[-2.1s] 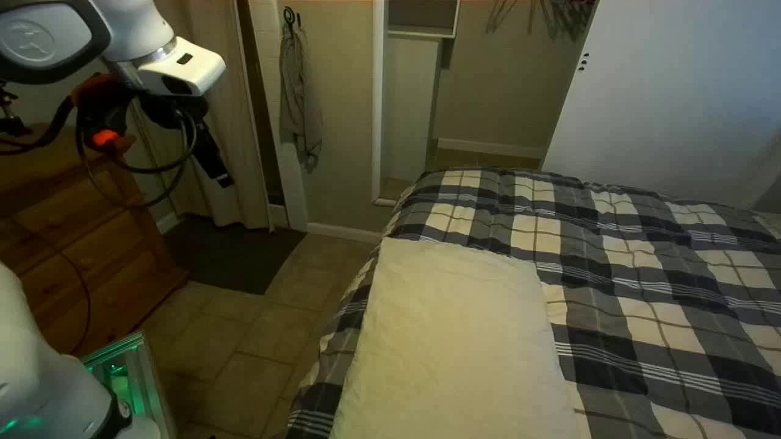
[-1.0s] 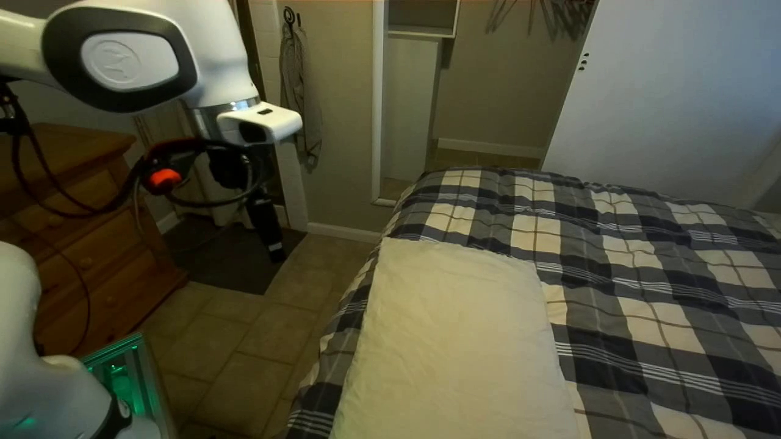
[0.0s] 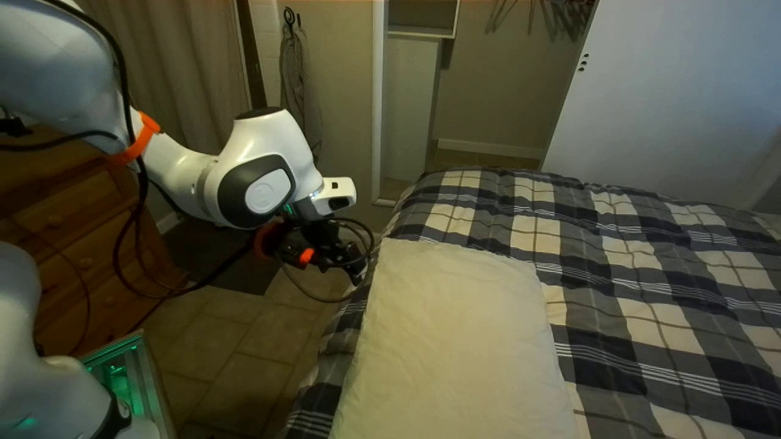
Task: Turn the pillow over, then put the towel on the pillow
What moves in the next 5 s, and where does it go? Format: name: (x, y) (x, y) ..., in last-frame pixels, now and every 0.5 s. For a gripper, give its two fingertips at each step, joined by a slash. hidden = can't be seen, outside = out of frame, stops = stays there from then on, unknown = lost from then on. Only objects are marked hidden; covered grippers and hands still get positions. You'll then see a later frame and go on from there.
gripper: (359, 281)/(329, 270) (359, 281)/(329, 270) (366, 286)/(336, 281) (372, 294)/(343, 290) (376, 309)/(348, 304) (376, 326)/(349, 321) (379, 335)/(359, 332) (377, 334)/(371, 333) (383, 320)/(381, 321) (403, 304)/(401, 305) (402, 305)/(400, 306)

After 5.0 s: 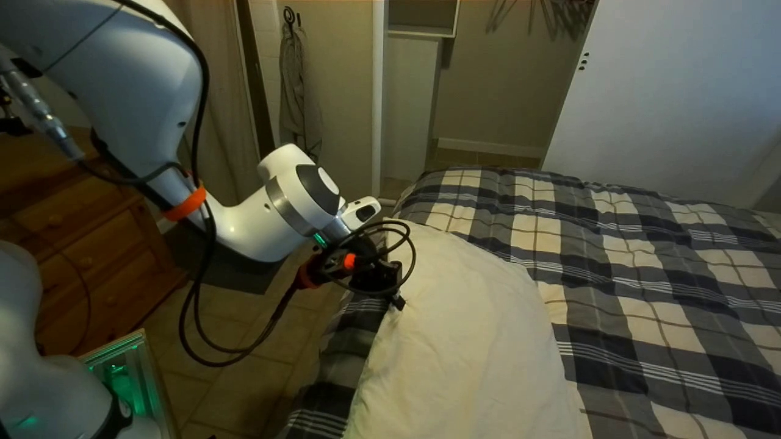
white pillow: (465, 343) (469, 341) (482, 335) (500, 330) (515, 326) (535, 321) (580, 314) (609, 318) (611, 320) (637, 325) (665, 327)
gripper: (402, 305)/(400, 306) (402, 305)/(400, 306) (456, 283)/(454, 284) (524, 283)/(522, 284) (525, 283)/(522, 284) (552, 273)/(549, 274) (635, 277)/(631, 279) (662, 282)/(658, 283) (659, 279)/(655, 281) (691, 282)/(687, 283) (735, 283)/(731, 285)

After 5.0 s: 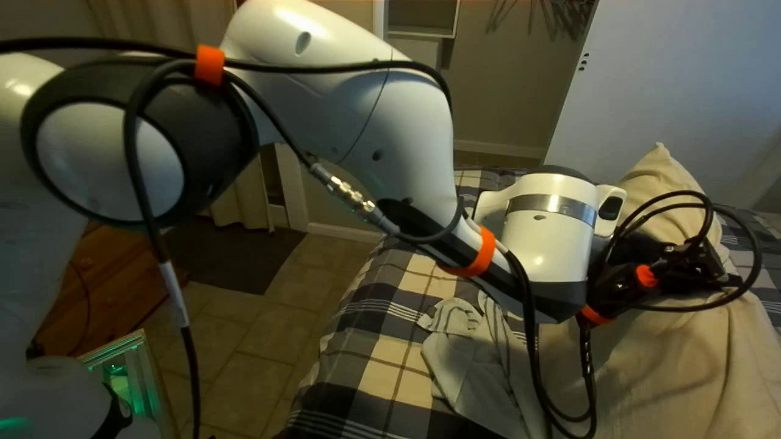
white pillow: (665, 327) (675, 352) (676, 362) stops
gripper: (735, 283)/(731, 285) outside outside/(758, 289) (748, 299)/(683, 312) (683, 332)/(618, 332) (597, 353)/(543, 342) (569, 364)/(518, 350) (535, 348)/(492, 331) (514, 354)/(475, 339) (510, 362)/(471, 348) (502, 366)/(473, 355)

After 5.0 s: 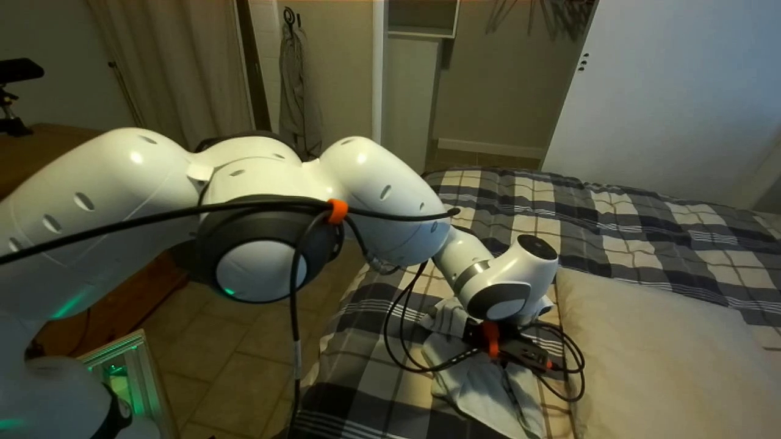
pale striped towel: (484, 367) (482, 366) (482, 365) (494, 360) (524, 348) (578, 341) (649, 345) (689, 365) (675, 383) (654, 395) (654, 395)
gripper: (502, 366)/(473, 355) (489, 360)/(479, 356) (484, 355)/(479, 353) (498, 347)/(494, 345) (536, 321)/(531, 319) (598, 304)/(591, 303) (676, 285)/(667, 285) (749, 279)/(737, 279) outside/(778, 307) outside/(776, 309) outside/(699, 293)

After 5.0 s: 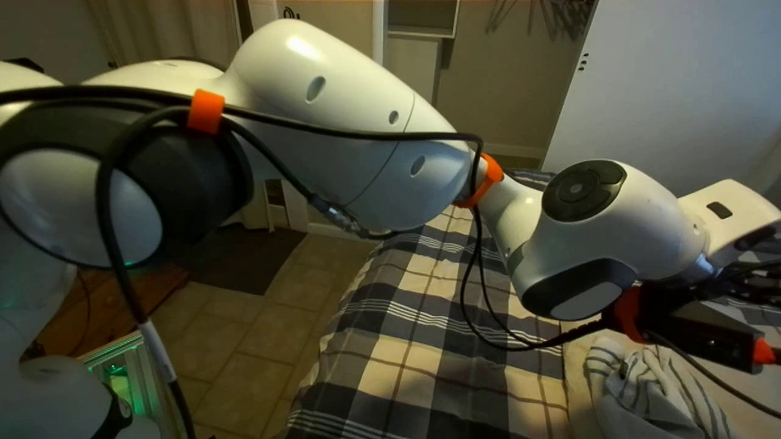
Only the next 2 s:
gripper: outside/(699, 293) (708, 324)/(641, 292) (654, 336)/(606, 296) (621, 336)/(584, 295) (620, 337)/(583, 296)

